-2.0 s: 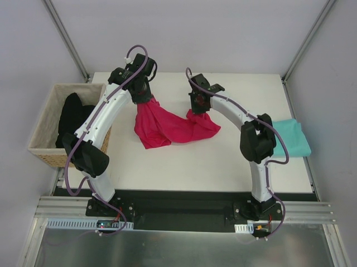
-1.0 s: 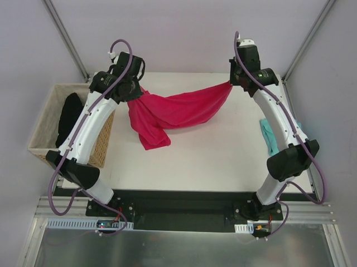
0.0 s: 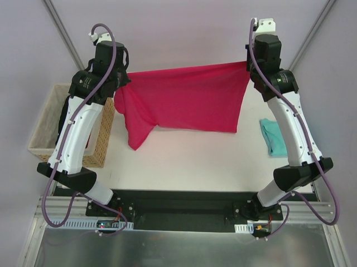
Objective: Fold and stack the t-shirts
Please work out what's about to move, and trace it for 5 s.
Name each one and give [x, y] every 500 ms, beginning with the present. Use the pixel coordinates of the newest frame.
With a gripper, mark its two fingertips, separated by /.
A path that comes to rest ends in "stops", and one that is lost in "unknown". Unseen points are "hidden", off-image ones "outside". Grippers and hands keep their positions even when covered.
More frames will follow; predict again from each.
magenta t-shirt: [181, 100] [181, 100] [181, 100] [181, 107] [180, 109] [179, 94] [175, 81] [172, 87] [171, 100] [174, 111] [177, 120]
robot's left gripper: [119, 76]/[119, 76] [113, 73]/[113, 73] [117, 76]/[118, 76] [120, 87]/[121, 87] [122, 87]/[122, 87] [123, 63]/[123, 63] [116, 48]/[116, 48] [125, 67]/[125, 67] [127, 85]/[127, 85] [138, 112]/[138, 112] [139, 139]/[144, 140]
robot's right gripper: [257, 57]/[257, 57] [260, 56]/[260, 56] [259, 60]/[259, 60] [255, 73]/[255, 73] [254, 81]/[254, 81] [252, 52]/[252, 52] [244, 35]/[244, 35] [238, 52]/[238, 52] [224, 87]/[224, 87] [221, 104]/[221, 104] [215, 122]/[226, 122]

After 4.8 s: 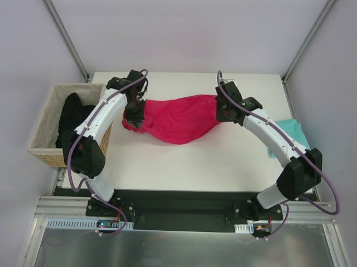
robot's left gripper: [138, 127]/[140, 127] [139, 142]/[143, 142] [139, 126]/[150, 127] [133, 115]/[142, 114] [140, 117]/[142, 117] [141, 124]/[141, 124] [139, 120]/[144, 119] [141, 114]/[146, 113] [133, 114]/[138, 113] [134, 117]/[140, 115] [138, 116]/[144, 115]
robot's right gripper: [218, 117]/[223, 117] [214, 124]/[227, 124] [211, 120]/[226, 119] [211, 117]/[227, 116] [209, 113]/[225, 112] [207, 113]/[223, 111] [208, 119]/[223, 117] [210, 119]/[226, 117] [207, 115]/[223, 113] stops

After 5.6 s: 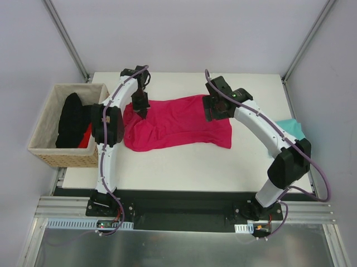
magenta t-shirt: [178, 123] [178, 123] [178, 123] [178, 124] [176, 127] [174, 130] [174, 131] [174, 131] [174, 132] [176, 135] [179, 137]
robot's left gripper: [145, 119]/[145, 119] [146, 121]/[146, 121] [140, 129]/[140, 129] [137, 148]/[137, 148] [135, 169]/[143, 169] [142, 145]/[148, 145] [128, 135]/[134, 134] [129, 129]/[135, 128] [133, 140]/[133, 140] [137, 146]/[137, 146] [149, 146]/[150, 146]
robot's right gripper: [210, 119]/[226, 116] [213, 123]/[228, 120] [212, 124]/[227, 121] [210, 124]/[225, 122] [206, 121]/[221, 118] [206, 119]/[220, 116] [219, 113]/[231, 111] [219, 112]/[231, 110] [217, 109]/[230, 108] [216, 111]/[228, 110] [217, 116]/[229, 114]

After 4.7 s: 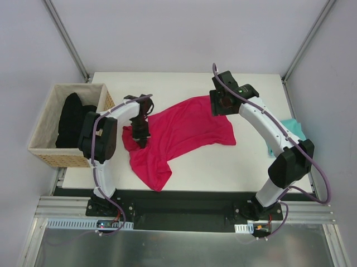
magenta t-shirt: [177, 136] [179, 137] [179, 137] [179, 137] [178, 137] [177, 137] [173, 135] [173, 133] [179, 131] stops
robot's left gripper: [144, 149]/[144, 149] [147, 146]/[150, 146] [146, 137]/[150, 136] [142, 120]/[145, 119] [132, 110]/[136, 109] [126, 109]/[130, 108] [120, 109]/[124, 108] [122, 110]/[126, 109] [125, 111]/[128, 110] [125, 118]/[128, 117] [127, 137]/[131, 136]
robot's right gripper: [216, 114]/[228, 112] [217, 116]/[230, 114] [220, 118]/[229, 117] [220, 132]/[220, 132] [217, 141]/[217, 141] [215, 136]/[215, 136] [209, 119]/[209, 119] [211, 118]/[217, 119] [225, 122]/[232, 123] [209, 115]/[217, 115] [189, 135]/[198, 134]

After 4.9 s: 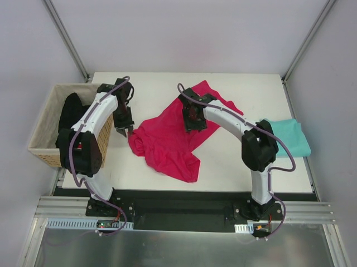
robot's left gripper: [127, 135]/[130, 135] [132, 138]/[134, 138] [134, 135]/[137, 134] [136, 137]/[136, 137] [136, 138]/[136, 138] [135, 139]/[135, 139] [135, 139]/[135, 139] [134, 139]/[134, 139] [132, 137]/[132, 137] [129, 132]/[129, 132] [126, 131]/[127, 131]
robot's right gripper: [190, 133]/[198, 131] [181, 143]/[190, 140] [178, 144]/[187, 141] [179, 145]/[188, 142] [177, 146]/[186, 143] [177, 158]/[179, 157] [177, 161]/[178, 161] [180, 168]/[180, 168] [184, 171]/[184, 171] [200, 166]/[200, 166] [212, 162]/[212, 162]

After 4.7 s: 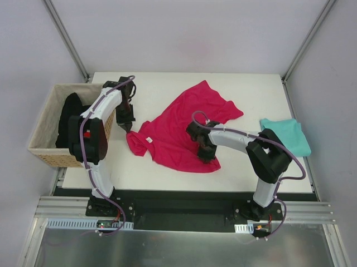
robot's left gripper: [128, 132]/[128, 131] [126, 131]/[127, 131] [126, 129]/[128, 129] [126, 127]/[128, 126] [124, 116]/[125, 116] [122, 116]/[124, 116] [120, 116]/[122, 115] stops
robot's right gripper: [206, 163]/[206, 163] [212, 160]/[212, 160] [197, 140]/[208, 140] [184, 149]/[195, 146] [167, 156]/[178, 151] [162, 166]/[172, 159] [162, 168]/[172, 162] [169, 169]/[170, 169] [172, 170]/[172, 170] [178, 170]/[178, 170] [189, 168]/[189, 168]

